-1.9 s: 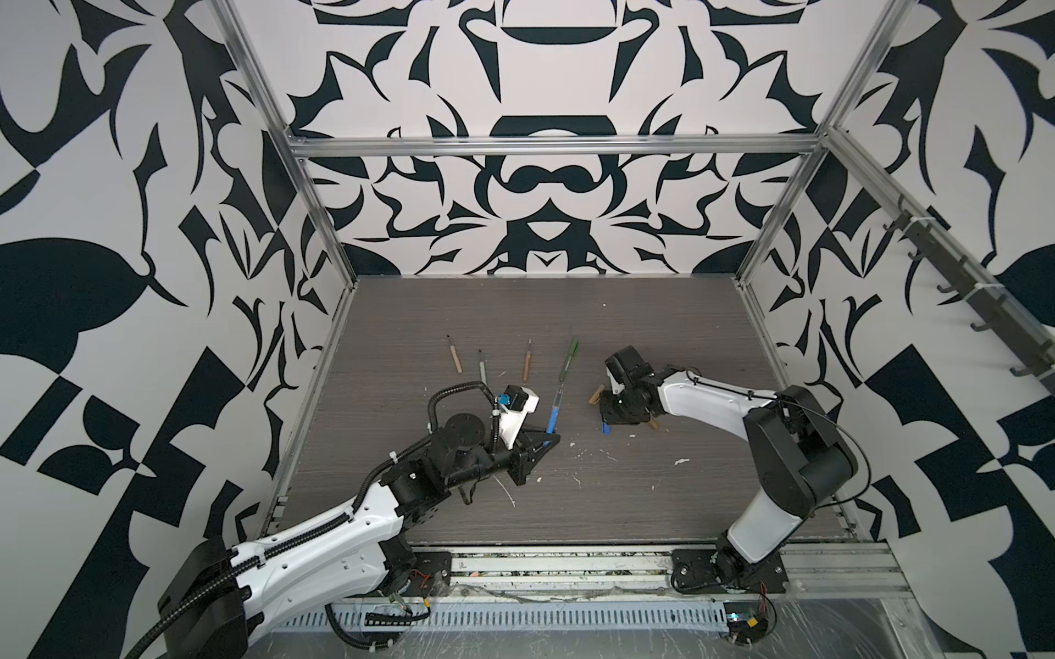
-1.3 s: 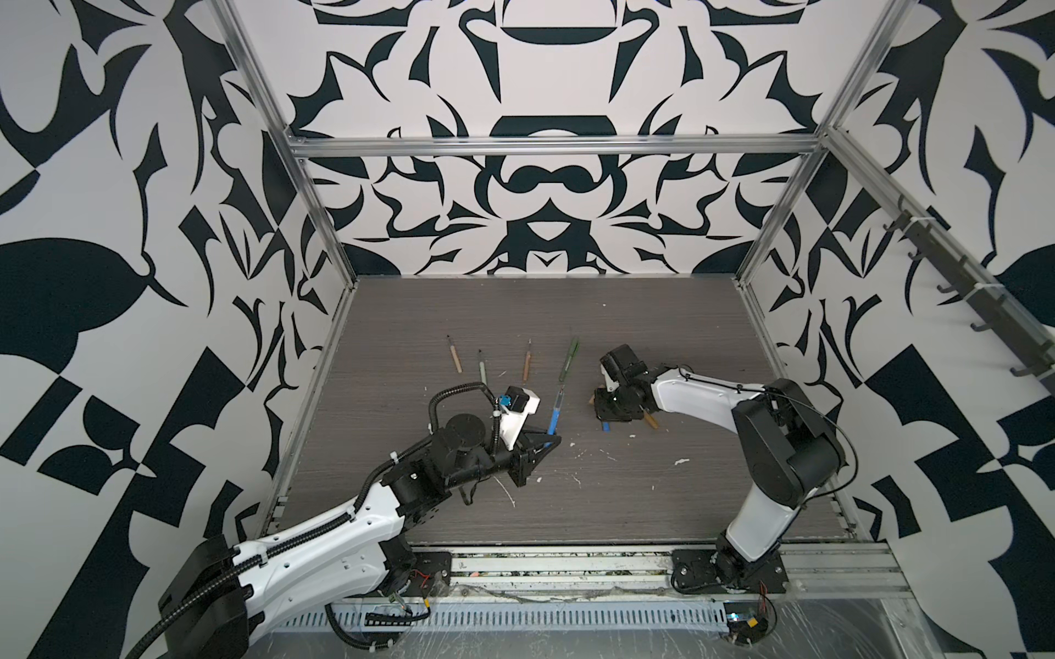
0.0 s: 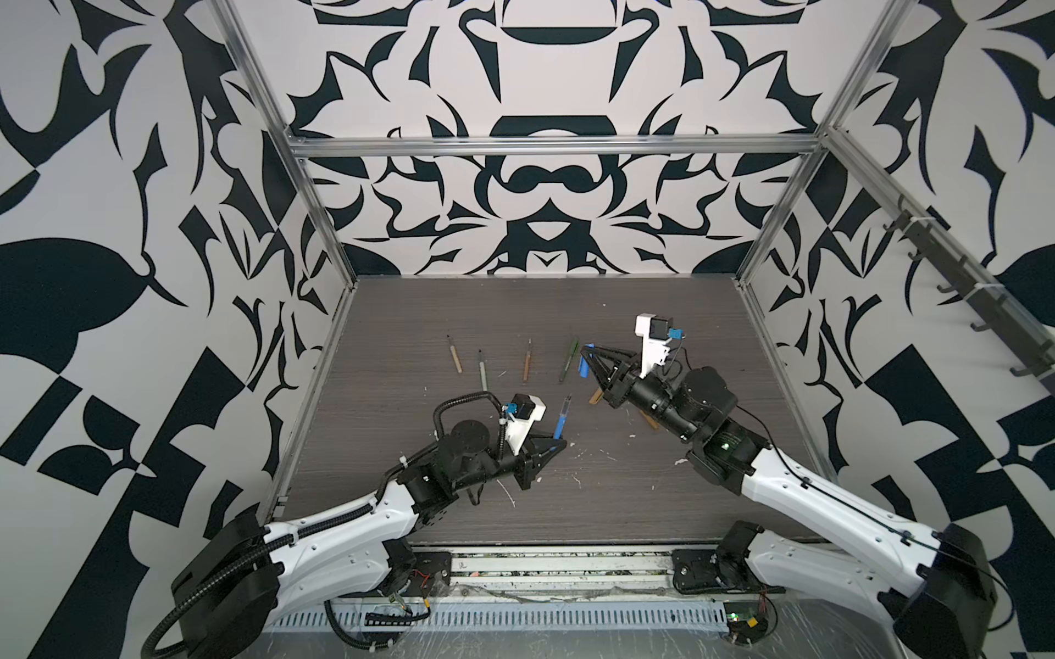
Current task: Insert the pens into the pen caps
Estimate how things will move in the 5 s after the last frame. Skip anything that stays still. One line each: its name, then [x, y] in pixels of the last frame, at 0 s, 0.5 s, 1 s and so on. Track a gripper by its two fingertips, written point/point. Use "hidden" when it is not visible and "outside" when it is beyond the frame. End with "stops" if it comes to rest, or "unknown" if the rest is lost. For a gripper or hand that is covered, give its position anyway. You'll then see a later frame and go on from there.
blue pen: [562, 420] [564, 417] [566, 415] [567, 415] [567, 415] [571, 413] [572, 412] [568, 404] stops
blue pen cap: [584, 362] [580, 370] [581, 375] [578, 378] [577, 381] [578, 386] [579, 390] [576, 382] stops
robot's left gripper: [563, 440]/[566, 444] [565, 437]/[568, 441] [568, 436]/[571, 439] [569, 436]/[572, 440] [569, 435]/[571, 439] [574, 433]/[576, 436] [576, 428]/[579, 431] [565, 423]/[568, 427] [564, 415]/[568, 418] stops
robot's right gripper: [584, 349]/[587, 347] [583, 358]/[585, 356] [582, 362]/[584, 361] [580, 362]/[582, 360] [576, 370]/[578, 368] [578, 372]/[580, 370] [577, 378]/[579, 376] [572, 391]/[576, 389] [579, 407]/[585, 403] [574, 352]/[590, 346] [567, 359]/[571, 358]

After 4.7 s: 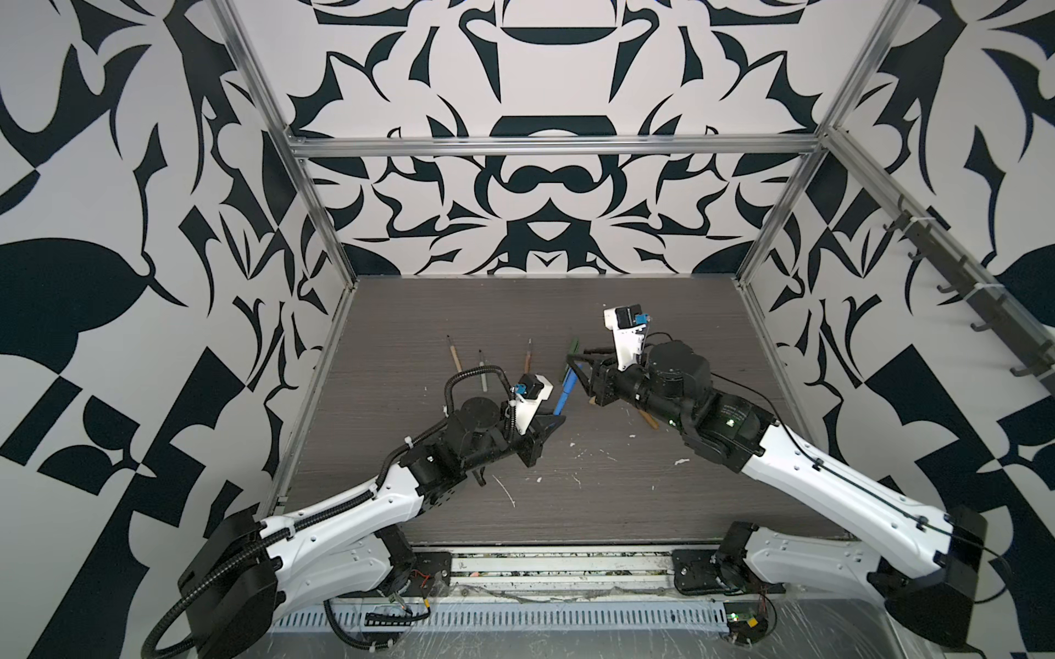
blue pen: [564, 399] [561, 398] [560, 391] [566, 380] [560, 376] [557, 373] [535, 363] [548, 334] [555, 337] hidden hidden
blue pen cap: [572, 377] [568, 376] [567, 369] [574, 357] [568, 356] [564, 353] [537, 341] [549, 317] [558, 323] hidden hidden
robot's left gripper: [561, 415]/[564, 418] [559, 415]/[563, 419] [560, 400]/[563, 403] [565, 392]/[569, 395] [559, 387]/[563, 390] [554, 388]/[558, 390] [538, 375]/[541, 377] [547, 352]/[551, 353] [551, 364]/[554, 365] [548, 369]/[552, 369] [546, 372]/[552, 373]
robot's right gripper: [568, 358]/[583, 352] [565, 360]/[568, 358] [565, 349]/[568, 348] [569, 344]/[573, 343] [567, 343]/[570, 342] [565, 340]/[569, 339] [542, 376]/[553, 371] [608, 400]/[621, 396] [643, 408]/[657, 407] stops

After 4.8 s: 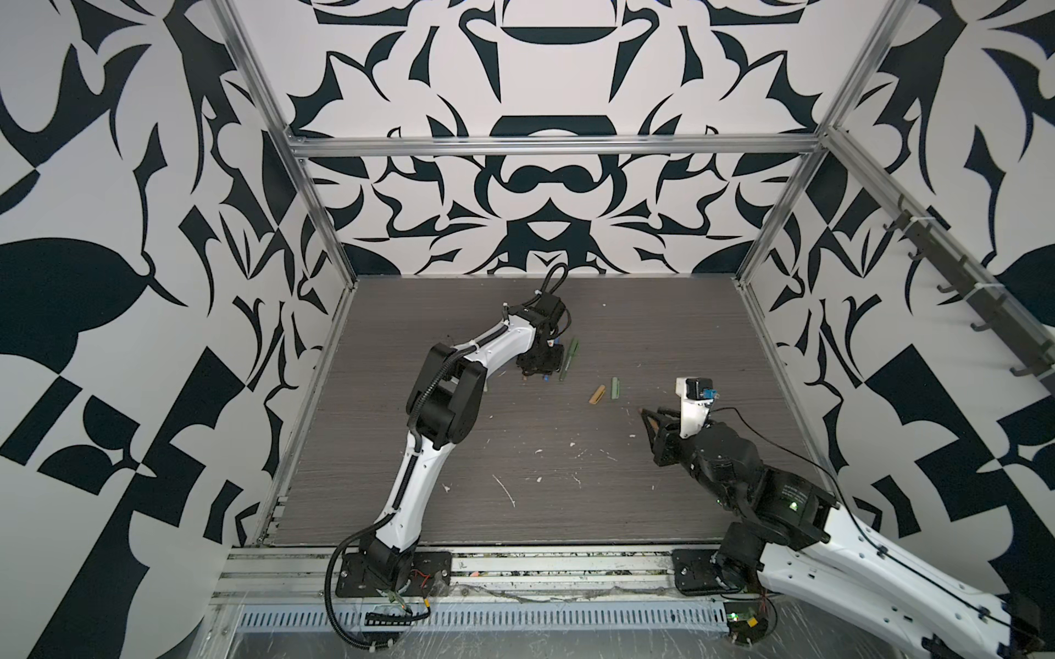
light green pen: [483, 371] [483, 371] [483, 371] [483, 371] [499, 376] [518, 383] [540, 391] [563, 402] [565, 407] [563, 407] [556, 406]
robot's left gripper: [546, 371]/[552, 372] [541, 362]/[553, 364] [474, 367]/[489, 366] [474, 376]/[489, 375] [481, 383]/[490, 381] [482, 391]/[486, 390] [539, 421]/[543, 422] [559, 423]/[562, 425] [560, 427]/[563, 430] [561, 426]/[568, 432] [554, 423]/[557, 426]
robot's right gripper: [641, 413]/[655, 411] [636, 415]/[650, 413] [632, 415]/[644, 413] [611, 421]/[626, 418] [609, 419]/[623, 416] [607, 421]/[620, 418] [587, 414]/[607, 410] [559, 408]/[578, 405] [559, 395]/[562, 395] [553, 397]/[556, 397] [568, 398]/[581, 397]

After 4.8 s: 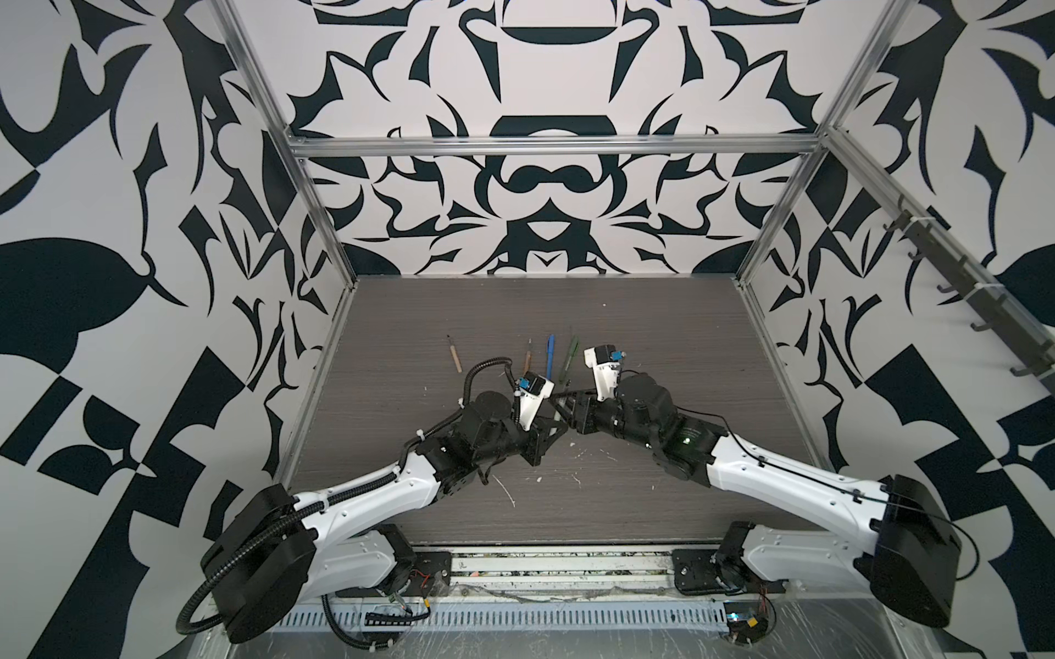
light green pen: [562, 407] [546, 405] [547, 405] [544, 406] [542, 405] [543, 407] [556, 413] [564, 416] [567, 415] [571, 417] [590, 430]
robot's left gripper: [563, 425]/[566, 427] [550, 424]/[554, 427] [554, 424]/[557, 426] [552, 425]/[555, 428] [549, 425]/[553, 427] [548, 425]/[551, 428] [563, 435]/[566, 438] [571, 437]/[574, 440] [573, 437]/[575, 440] [574, 435]/[577, 439] [592, 443]/[595, 447]
robot's right gripper: [550, 397]/[561, 397] [619, 362]/[636, 363] [608, 402]/[626, 398] [610, 399]/[627, 396] [630, 389]/[646, 387] [628, 371]/[640, 370] [620, 371]/[632, 373] [615, 378]/[623, 379] [615, 376]/[619, 377] [619, 364]/[623, 365] [632, 356]/[635, 355]

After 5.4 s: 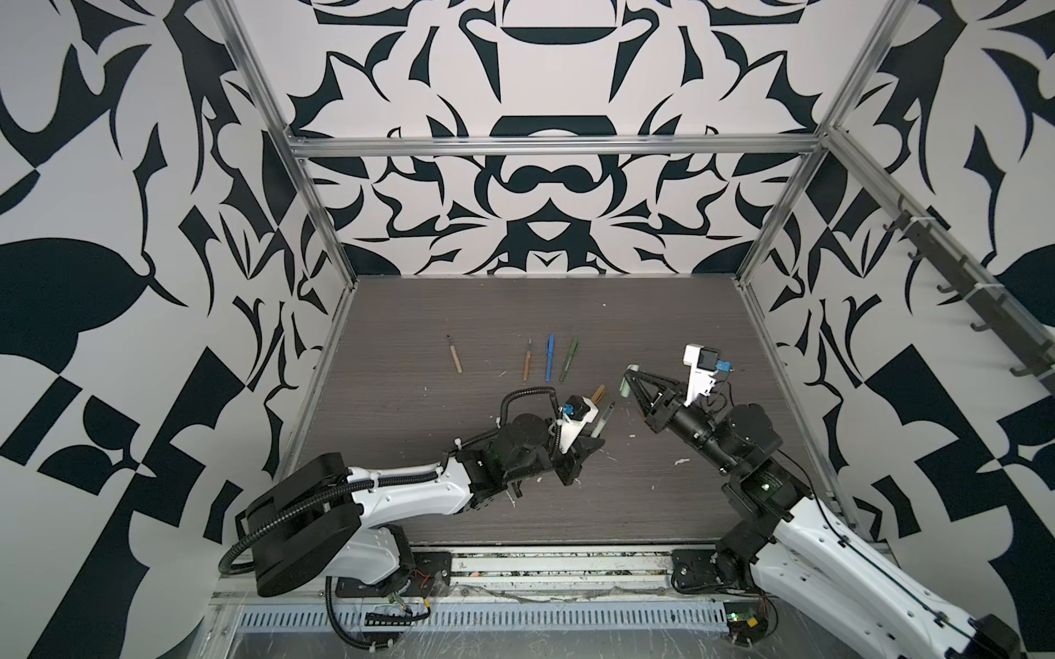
light green pen: [602, 422] [606, 419] [607, 418] [607, 418] [608, 417] [610, 415] [605, 405] [592, 389] [580, 381] [570, 384] [569, 384]
light green pen cap: [626, 382] [626, 386] [624, 386] [621, 390] [620, 389] [619, 391] [611, 384] [597, 367] [587, 360] [580, 366] [577, 367]
robot's left gripper: [600, 438]/[603, 442] [603, 438]/[607, 442] [605, 438]/[608, 442] [604, 437]/[607, 441] [607, 436]/[610, 439] [609, 437]/[612, 441] [613, 431]/[616, 434] [596, 409]/[599, 411] [581, 396]/[584, 400] [570, 396]/[574, 400] [572, 396]/[575, 400]
robot's right gripper: [628, 372]/[630, 371] [629, 376]/[631, 375] [625, 376]/[627, 376] [623, 382]/[625, 382] [621, 382]/[623, 381] [621, 382]/[623, 381] [615, 386]/[617, 385] [599, 395]/[602, 392] [603, 387]/[607, 385] [592, 335]/[604, 331] [578, 349]/[583, 348]

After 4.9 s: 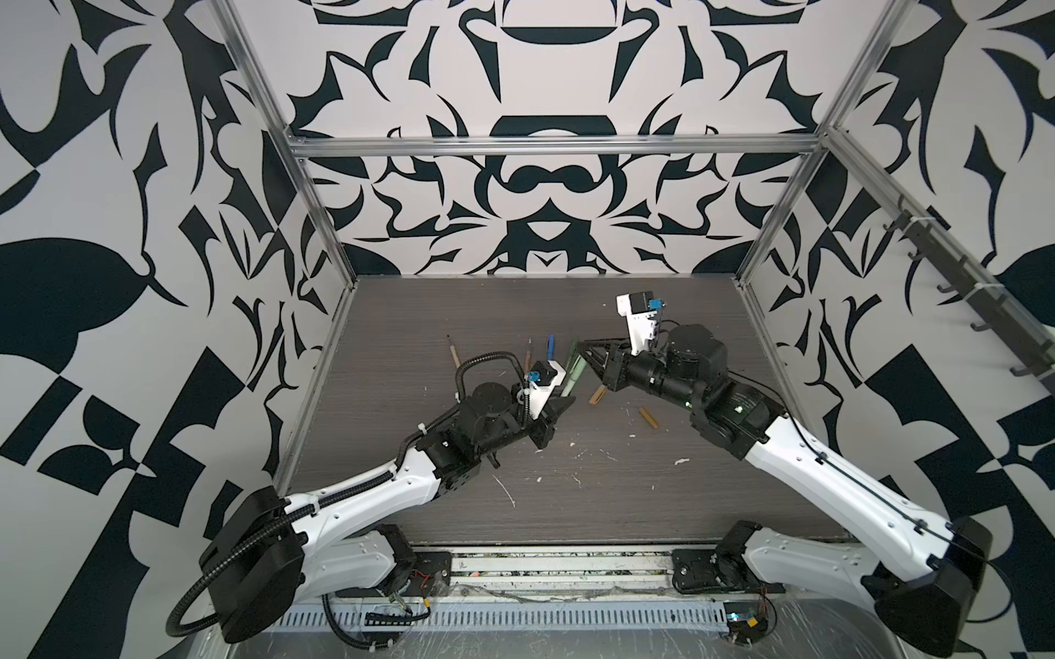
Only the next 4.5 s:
light green pen: [569, 384] [572, 382] [583, 375] [584, 372] [582, 372] [571, 387] [564, 375] [557, 345] hidden hidden
light green pen cap: [577, 367] [580, 364] [591, 357] [592, 355] [590, 356] [577, 369] [571, 356] [562, 330] hidden hidden
robot's left gripper: [571, 395]/[574, 399] [575, 394]/[578, 397] [584, 382]/[587, 386] [585, 382]/[589, 385] [582, 385]/[585, 388] [573, 399]/[577, 402] [566, 396]/[569, 399] [555, 361]/[559, 361] [542, 366]/[546, 367] [541, 367]/[545, 368]
robot's right gripper: [578, 346]/[583, 345] [579, 348]/[583, 347] [590, 339]/[593, 338] [592, 342]/[595, 341] [587, 343]/[590, 343] [575, 365]/[586, 362] [617, 370]/[629, 367] [639, 401]/[654, 400] [648, 409]/[663, 408] [648, 411]/[662, 410]

